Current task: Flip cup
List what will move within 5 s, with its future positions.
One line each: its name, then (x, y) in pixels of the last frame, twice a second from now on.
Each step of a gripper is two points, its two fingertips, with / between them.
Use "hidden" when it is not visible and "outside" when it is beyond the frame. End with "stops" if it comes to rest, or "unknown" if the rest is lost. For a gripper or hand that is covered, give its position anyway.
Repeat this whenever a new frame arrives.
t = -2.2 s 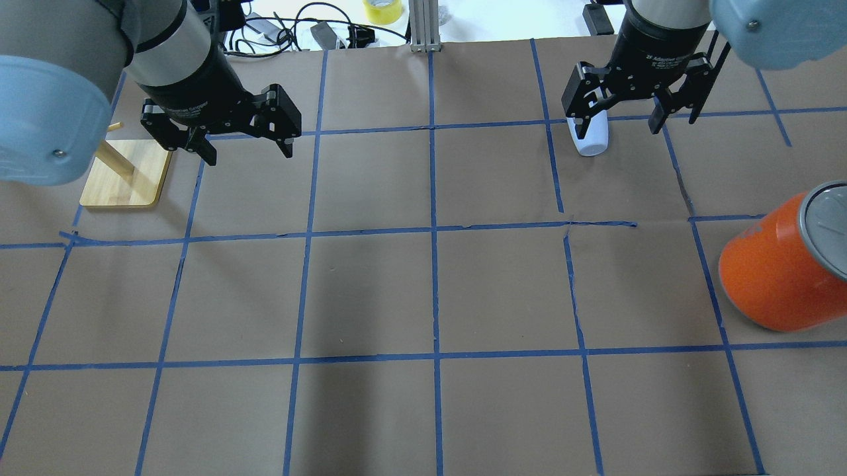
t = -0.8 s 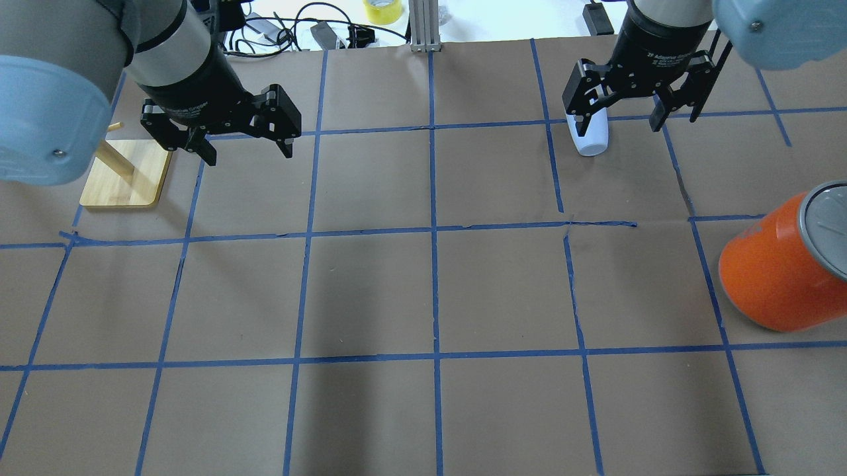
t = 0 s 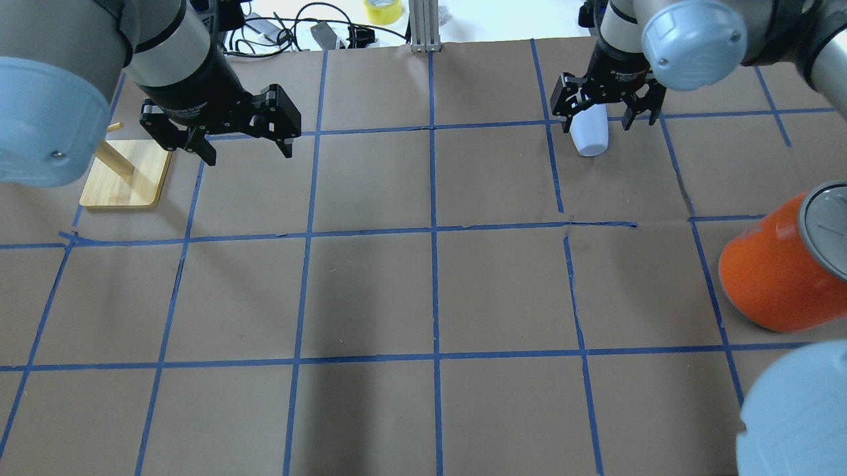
pale blue cup: (589, 134) (589, 134) (589, 134) (589, 132) (589, 128) hidden hidden hidden hidden (383, 197) (383, 197)
robot's left gripper: (218, 160)/(286, 152) (218, 160)/(286, 152) (218, 160)/(286, 152) (218, 160)/(286, 152) (218, 160)/(286, 152) (217, 160)/(286, 152) (216, 157)/(284, 149) (196, 155)/(264, 145) (188, 148)/(249, 138) (214, 156)/(260, 142) (246, 177)/(278, 160)
robot's right gripper: (568, 128)/(623, 126) (577, 125)/(625, 125) (571, 123)/(615, 124) (568, 124)/(609, 126) (566, 119)/(602, 120) (502, 107)/(537, 97) (424, 143)/(447, 114) (387, 178)/(395, 141) (380, 194)/(382, 158) (379, 211)/(381, 175) (375, 217)/(378, 178)

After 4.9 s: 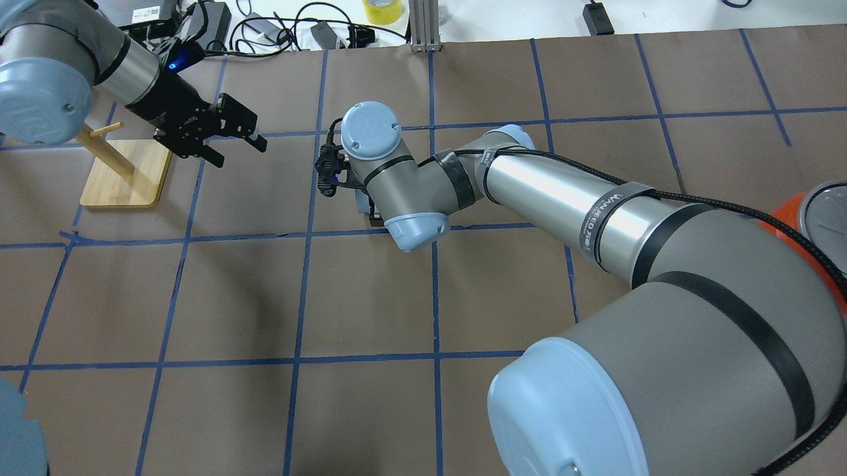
pale blue cup: (383, 197) (383, 197) (383, 197) (383, 197) (383, 196) (383, 191) (365, 180) (328, 168) (287, 157) (250, 147) (250, 151)
robot's left gripper: (235, 170)/(270, 155) (263, 183)/(288, 168) (297, 185)/(310, 170) (337, 187)/(346, 171) (364, 188)/(370, 173) (375, 179)/(376, 177) (368, 164)/(369, 162) (312, 139)/(314, 138) (267, 124)/(269, 124) (263, 134)/(265, 134) (262, 141)/(265, 141)
robot's right gripper: (377, 216)/(380, 179) (373, 211)/(376, 168) (402, 185)/(413, 141) (497, 133)/(532, 98) (576, 116)/(631, 100) (580, 111)/(640, 105) (582, 102)/(645, 100) (584, 100)/(647, 98) (583, 108)/(646, 105) stops

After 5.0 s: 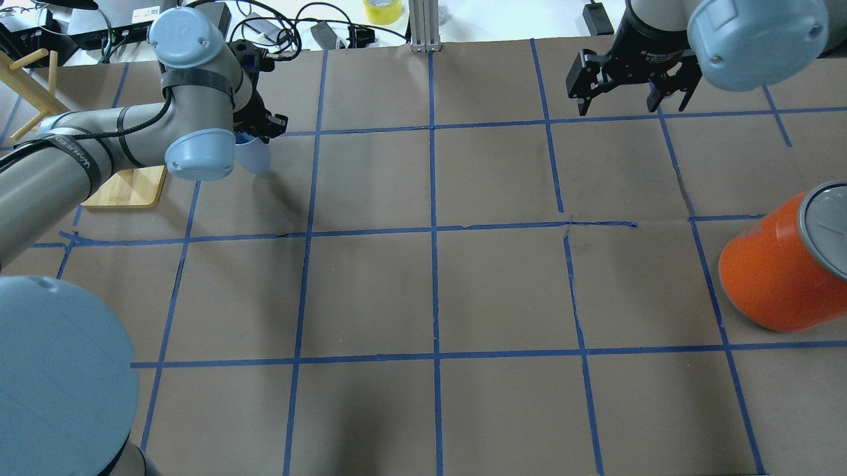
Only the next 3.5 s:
robot's left gripper: (262, 141)/(265, 141) (258, 145)/(261, 146) (240, 141)/(271, 145) (211, 121)/(262, 127) (179, 121)/(240, 127) (158, 168)/(227, 173) (168, 182)/(238, 180) (160, 121)/(232, 115)
robot's right gripper: (584, 110)/(647, 108) (583, 116)/(645, 113) (581, 118)/(643, 116) (579, 114)/(640, 112) (587, 121)/(652, 118) (595, 150)/(665, 147) (596, 155)/(665, 152) (598, 157)/(668, 152)

